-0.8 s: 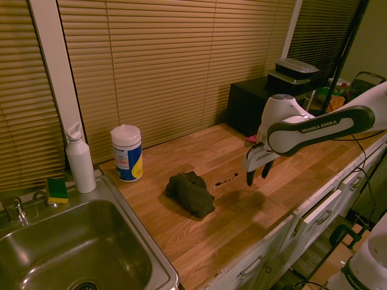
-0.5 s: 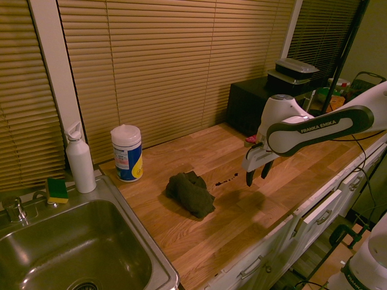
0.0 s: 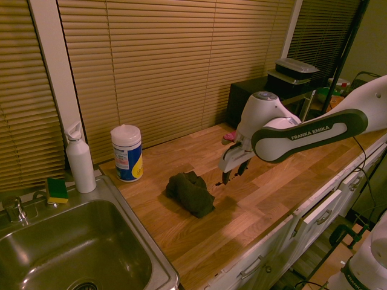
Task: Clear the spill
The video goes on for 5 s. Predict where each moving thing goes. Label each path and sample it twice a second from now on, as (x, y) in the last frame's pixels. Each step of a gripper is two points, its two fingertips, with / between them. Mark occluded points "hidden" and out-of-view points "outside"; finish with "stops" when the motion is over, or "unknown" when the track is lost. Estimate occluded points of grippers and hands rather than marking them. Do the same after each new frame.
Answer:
dark green cloth: (191, 194) (191, 194) (191, 194) (191, 194) (191, 194) (193, 192) (198, 188) (209, 182) (224, 175) (239, 168) (250, 163)
gripper: (240, 177)/(226, 185) (212, 177)/(197, 187) (191, 181)/(175, 192) (190, 185)/(173, 195) (190, 186)/(175, 195) (190, 185)/(181, 189) (196, 182)/(193, 183) (213, 176)/(211, 177) (228, 170)/(226, 171) (240, 165)/(238, 165) (253, 160)/(251, 160)

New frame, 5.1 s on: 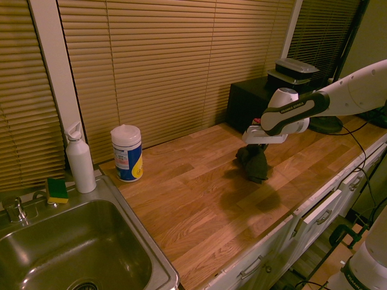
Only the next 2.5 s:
dark green cloth: (253, 162) (248, 165) (234, 170) (221, 178) (202, 187) (188, 193)
gripper: (255, 160)/(252, 160) (244, 161)/(242, 162) (228, 165)/(226, 166) (212, 175)/(210, 176) (193, 184)/(191, 185) (178, 189)/(176, 190)

